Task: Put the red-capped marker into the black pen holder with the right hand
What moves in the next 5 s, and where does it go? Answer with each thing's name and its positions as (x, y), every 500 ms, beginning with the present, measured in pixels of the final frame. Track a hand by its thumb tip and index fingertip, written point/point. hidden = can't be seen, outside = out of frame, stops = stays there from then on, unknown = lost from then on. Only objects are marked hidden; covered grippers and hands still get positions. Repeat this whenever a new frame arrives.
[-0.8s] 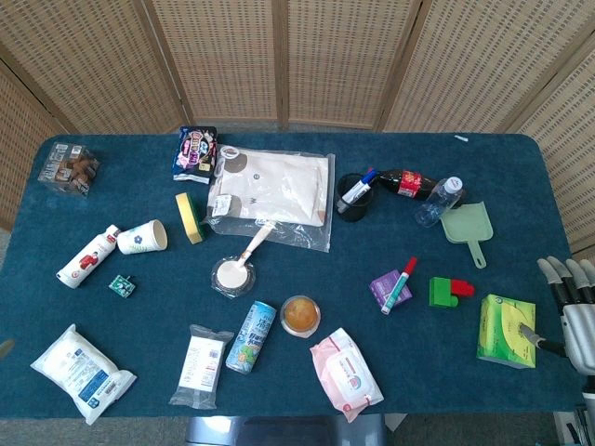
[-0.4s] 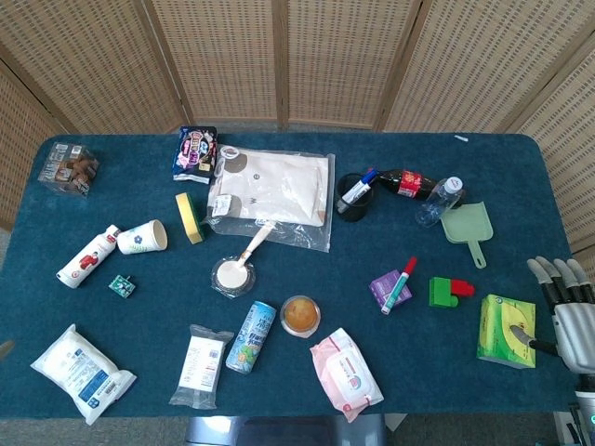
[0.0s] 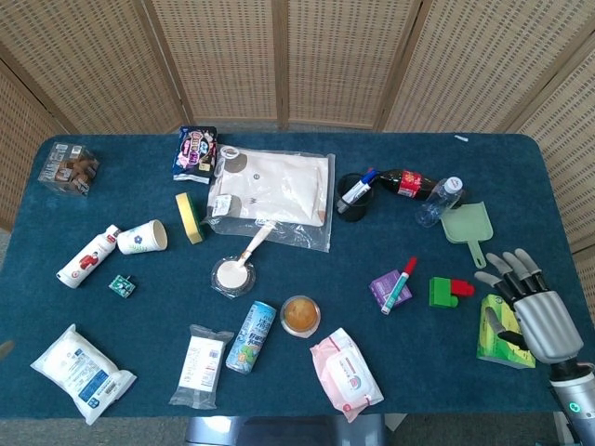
red-capped marker: (399, 285) (399, 285) (399, 285) (399, 285) (399, 285) (399, 285) (399, 285) (399, 285) (406, 295) (416, 295) (416, 285)
left robot hand: (13, 342)/(0, 274) (19, 342)/(0, 272) (23, 343)/(1, 270) (24, 343)/(4, 269) (24, 343)/(5, 269) (27, 343)/(10, 269) stops
right robot hand: (488, 309)/(476, 274) (451, 312)/(434, 289) (427, 306)/(411, 285) (413, 307)/(398, 284) (409, 306)/(394, 284) (411, 306)/(397, 284) (413, 307)/(399, 284) (411, 304)/(395, 283) (410, 305)/(397, 289) (409, 303)/(405, 292) (408, 293)/(407, 284)

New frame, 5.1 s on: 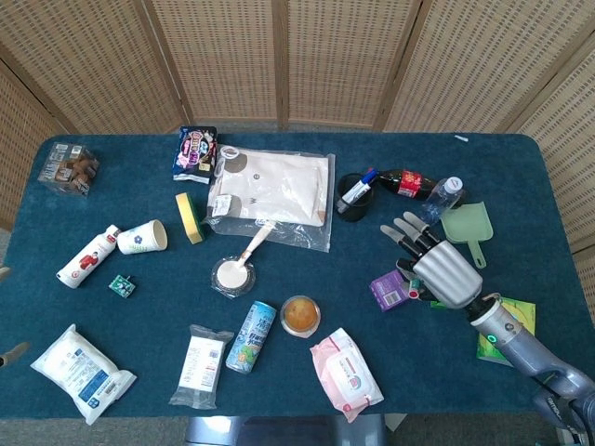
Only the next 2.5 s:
red-capped marker: (415, 282) (381, 231) (356, 202) (358, 188) (364, 189) (361, 196)
right robot hand: (408, 290)/(407, 281) (366, 234)/(377, 228) (340, 198)/(355, 197) (350, 175)/(364, 173) (359, 175)/(373, 172) (361, 182)/(379, 139)

